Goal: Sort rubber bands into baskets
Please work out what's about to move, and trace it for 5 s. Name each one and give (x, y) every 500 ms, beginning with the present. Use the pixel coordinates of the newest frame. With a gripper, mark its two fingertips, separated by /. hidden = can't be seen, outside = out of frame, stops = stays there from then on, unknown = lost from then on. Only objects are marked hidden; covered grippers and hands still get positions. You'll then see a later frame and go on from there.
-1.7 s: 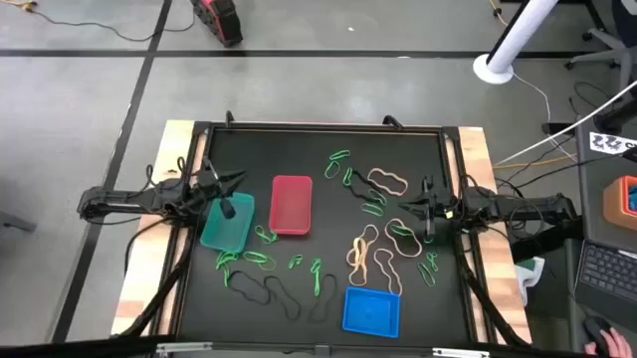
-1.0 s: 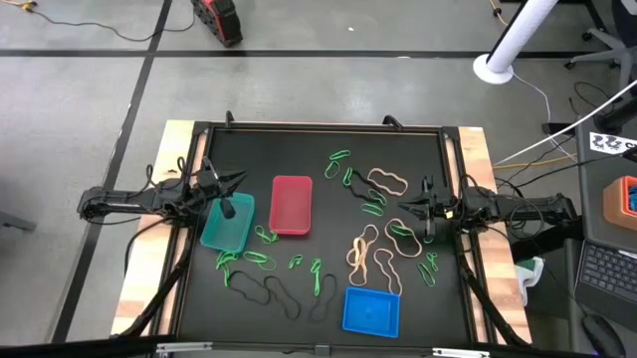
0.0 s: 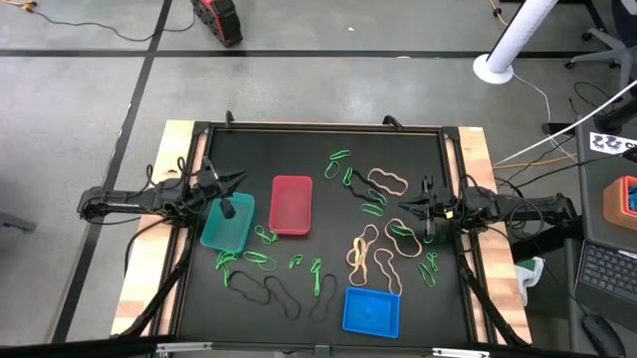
left gripper: (246, 171)/(246, 175) (246, 171)/(246, 175) (246, 171)/(246, 175) (245, 170)/(245, 174) (244, 169)/(244, 172) (253, 180)/(252, 183) (278, 204)/(277, 211) (285, 243)/(279, 254) (281, 272)/(272, 282) (276, 277)/(267, 285) (274, 278)/(268, 283)

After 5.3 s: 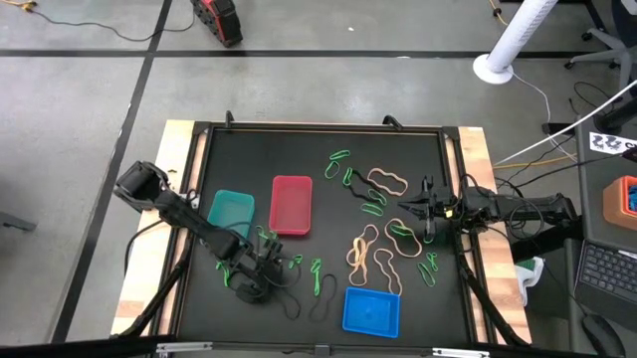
black rubber band: (283, 297) (284, 281) (284, 233) (285, 195) (289, 198) stops
left gripper: (272, 279)/(270, 281) (282, 262)/(280, 264) (285, 219)/(284, 222) (288, 185)/(288, 189) (289, 186)/(288, 193) (292, 194)/(291, 205) (299, 216)/(296, 226) (300, 247)/(294, 257) (297, 257)/(291, 267) stops

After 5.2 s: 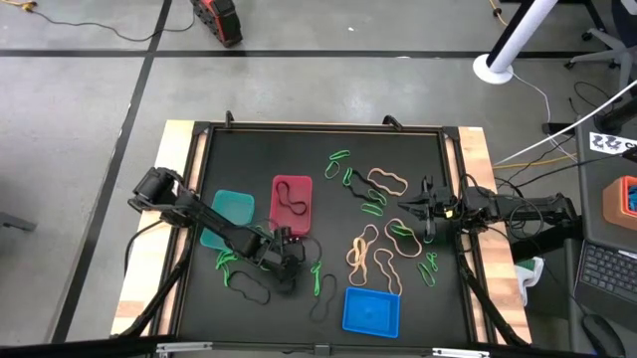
small green rubber band: hidden hidden (312, 266) (341, 261) (361, 277) (369, 301) (361, 297) (360, 298) (360, 300) stops
left gripper: (297, 261)/(294, 266) (301, 262)/(299, 265) (310, 264)/(308, 266) (341, 260)/(340, 263) (361, 276)/(359, 279) (367, 300)/(365, 303) (362, 296)/(360, 299) (364, 292)/(359, 302) (353, 289)/(347, 300) (338, 285)/(332, 296) (323, 281)/(317, 291)

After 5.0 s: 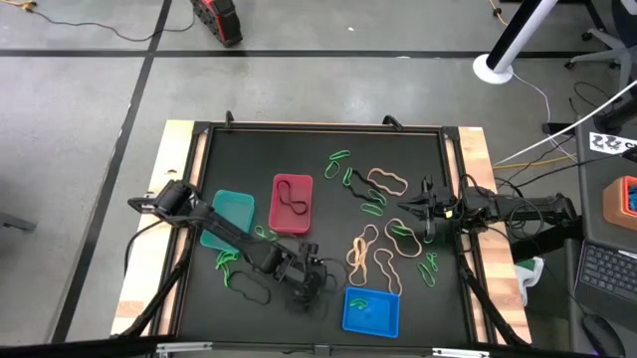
narrow green rubber band: hidden hidden hidden (317, 282) hidden hidden hidden (337, 290) (353, 301) (363, 309) (362, 307)
left gripper: (323, 281)/(317, 291) (323, 280)/(316, 289) (322, 278)/(315, 287) (321, 276)/(314, 285) (320, 278)/(315, 285) (319, 280)/(316, 284) (325, 281)/(323, 284) (337, 286)/(335, 289) (353, 296)/(351, 299) (363, 304)/(361, 307) (366, 297)/(359, 306)

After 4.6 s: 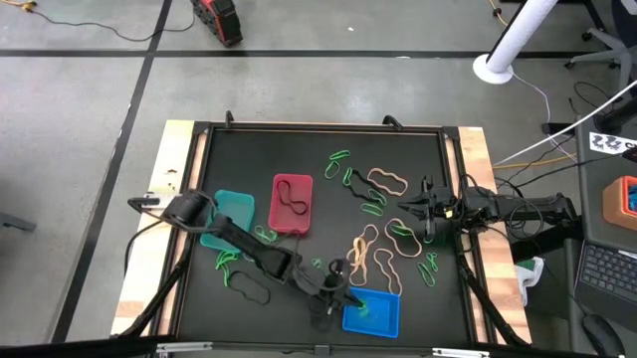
left gripper: (363, 304)/(361, 307) (366, 295)/(358, 306) (348, 294)/(341, 304) (339, 294)/(332, 304) (330, 294)/(322, 304) (323, 295)/(316, 304) (327, 295)/(319, 303) (327, 294)/(320, 302) (325, 295)/(321, 300) (319, 284)/(317, 287) (305, 245)/(303, 248)

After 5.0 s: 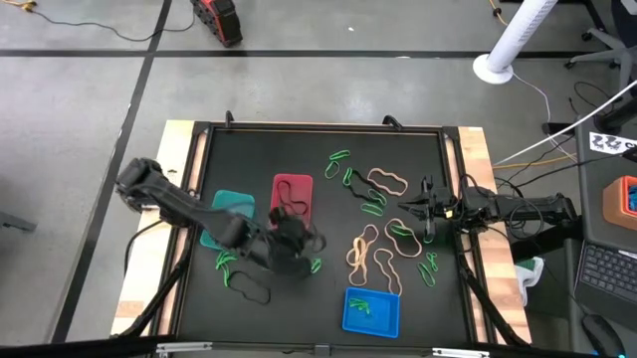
black rubber band: (249, 287) (249, 287) (249, 287) (249, 287) hidden hidden hidden hidden hidden (293, 300) hidden
left gripper: (305, 245)/(303, 248) (300, 200)/(299, 203) (299, 202)/(297, 209) (298, 205)/(295, 214) (283, 246)/(277, 255) (268, 288)/(258, 295) (266, 295)/(256, 301) (263, 298)/(257, 302) (265, 299)/(263, 301) (292, 297)/(290, 300) (310, 265)/(309, 268)

